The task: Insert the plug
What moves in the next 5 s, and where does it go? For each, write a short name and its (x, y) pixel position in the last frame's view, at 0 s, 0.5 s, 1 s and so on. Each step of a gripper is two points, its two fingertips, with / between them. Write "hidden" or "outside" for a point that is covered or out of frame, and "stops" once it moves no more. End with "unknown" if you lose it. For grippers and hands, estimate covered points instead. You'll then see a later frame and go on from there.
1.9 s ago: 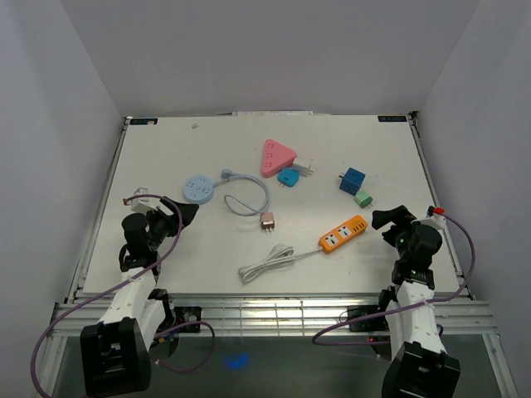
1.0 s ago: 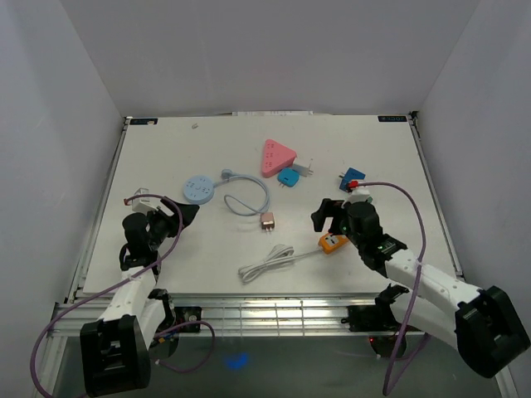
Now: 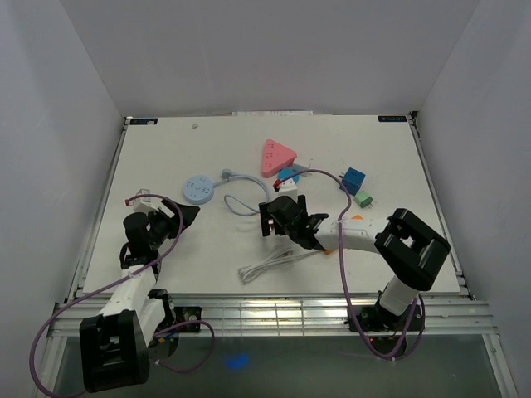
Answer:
pinkish-brown charger plug: (267, 221) (267, 221) hidden hidden hidden (267, 220) (263, 229) (262, 231) (262, 231) (262, 231) (249, 222)
robot's left gripper: (184, 217)/(198, 207) (184, 217)/(198, 207) (184, 217)/(198, 207) (185, 218)/(198, 207) (188, 218)/(201, 206) (218, 204)/(230, 196) (246, 222)/(259, 214) (259, 231)/(267, 226) (261, 232)/(267, 227) (262, 230)/(266, 227) (254, 227)/(259, 225)
robot's right gripper: (265, 223)/(291, 217) (260, 227)/(284, 221) (259, 223)/(277, 218) (263, 222)/(275, 219) (272, 229)/(284, 224) (265, 228)/(274, 219) (262, 238)/(269, 227) (261, 239)/(267, 227) (261, 239)/(268, 227) (261, 238)/(268, 226) (266, 240)/(280, 220)

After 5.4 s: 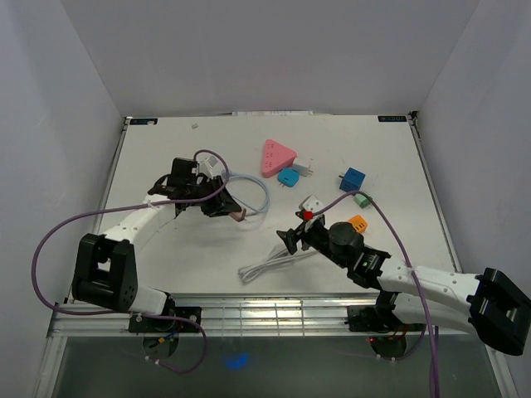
pinkish-brown charger plug: (237, 214) (215, 191) (202, 186) (200, 190) (188, 187) (180, 185) (184, 185) (186, 183) stops
robot's left gripper: (235, 211)/(240, 209) (207, 185)/(214, 183) (197, 181)/(205, 181) (196, 186)/(204, 187) (176, 177)/(183, 179) (178, 186)/(185, 187) (181, 180)/(187, 181) (181, 173)/(188, 175) stops
robot's right gripper: (276, 230)/(294, 213) (283, 223)/(303, 210) (286, 222)/(305, 210) (287, 224)/(306, 215) (291, 223)/(310, 215) stops

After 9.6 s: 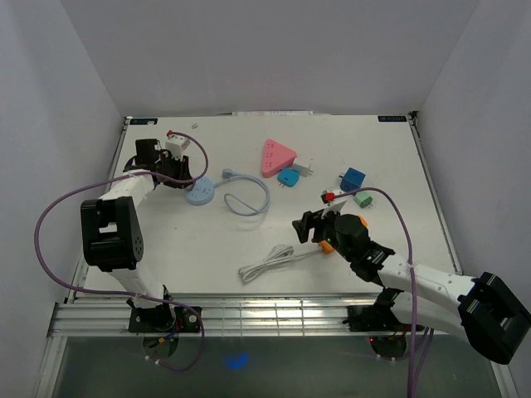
pinkish-brown charger plug: (188, 184) (191, 182) (193, 180) (194, 178) (195, 178) (196, 178) (195, 178) (195, 179) (200, 182) (203, 185) (203, 185)
round light-blue power strip: (200, 191) (201, 189) (202, 188) (203, 186) (203, 186) (203, 186) (203, 186) (204, 186) (208, 189) (212, 193) (211, 194)
robot's left gripper: (186, 179)/(192, 181) (189, 177)/(195, 179) (190, 175)/(197, 178) (192, 174)/(198, 176) (192, 174)/(198, 176) (192, 174)/(198, 176) (193, 173)/(199, 176) (194, 174)/(200, 177) (199, 180)/(205, 183) (203, 181)/(209, 184) (193, 190)/(213, 197)

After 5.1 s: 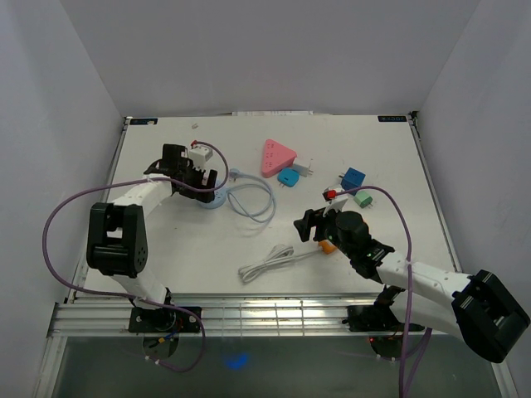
flat bright-blue plug: (288, 177) (288, 177) (288, 177) (288, 177) (288, 177) (288, 177) (288, 177) (288, 177) (288, 177) (290, 181) (292, 190)
robot's left gripper: (193, 189)/(213, 197) (189, 174)/(212, 177) (181, 162)/(206, 159) (183, 162)/(207, 158) (183, 163)/(207, 158) (185, 164)/(208, 159) (187, 164)/(210, 160) (190, 164)/(212, 160) (191, 165)/(213, 161) (192, 166)/(215, 162) (196, 166)/(217, 162)
robot's right gripper: (295, 221)/(314, 214) (293, 223)/(315, 216) (280, 186)/(305, 185) (294, 175)/(319, 181) (295, 166)/(316, 178) (290, 173)/(312, 185) (283, 170)/(304, 182) (279, 167)/(300, 178) (281, 170)/(300, 179) (284, 176)/(301, 181) (286, 190)/(304, 190)

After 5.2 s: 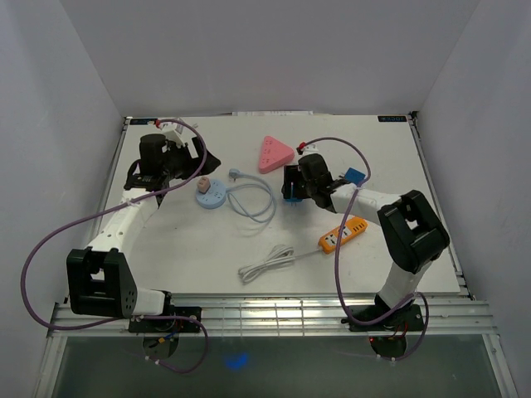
flat bright-blue plug: (292, 193) (274, 200) (260, 205) (260, 205) (260, 205) (260, 205) (260, 205) (260, 205) (257, 202) (251, 196) (245, 191)
robot's left gripper: (198, 165)/(219, 161) (231, 180)/(246, 178) (248, 193)/(260, 191) (255, 197)/(263, 195) (260, 207)/(266, 204) (263, 210)/(268, 207) (265, 210)/(267, 208) (265, 211)/(268, 209) (266, 211)/(268, 209) (262, 207)/(264, 206) (246, 194)/(249, 193)
robot's right gripper: (284, 190)/(301, 188) (266, 199)/(280, 190) (252, 207)/(264, 192) (253, 207)/(265, 191) (254, 208)/(265, 193) (253, 208)/(265, 193) (253, 209)/(265, 194) (253, 209)/(264, 194) (252, 210)/(264, 194) (254, 208)/(270, 188) (270, 198)/(293, 183)

